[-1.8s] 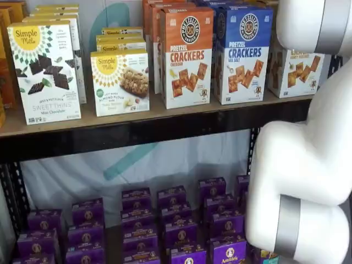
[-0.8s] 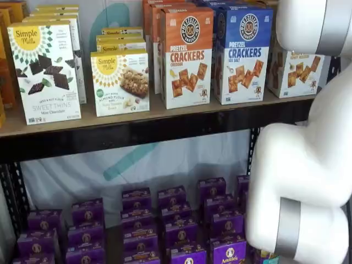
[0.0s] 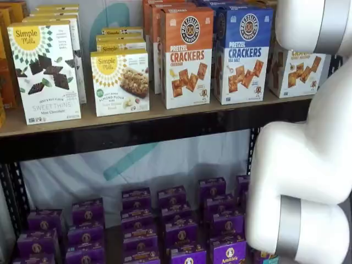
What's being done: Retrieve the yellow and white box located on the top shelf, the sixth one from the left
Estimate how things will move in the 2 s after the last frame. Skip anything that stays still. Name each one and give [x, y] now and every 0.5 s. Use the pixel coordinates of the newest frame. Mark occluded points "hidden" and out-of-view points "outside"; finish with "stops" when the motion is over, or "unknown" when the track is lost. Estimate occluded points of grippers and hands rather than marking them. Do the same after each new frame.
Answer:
yellow and white pretzel crackers box: [301, 51] [303, 51] [304, 51] [306, 52] [309, 58]

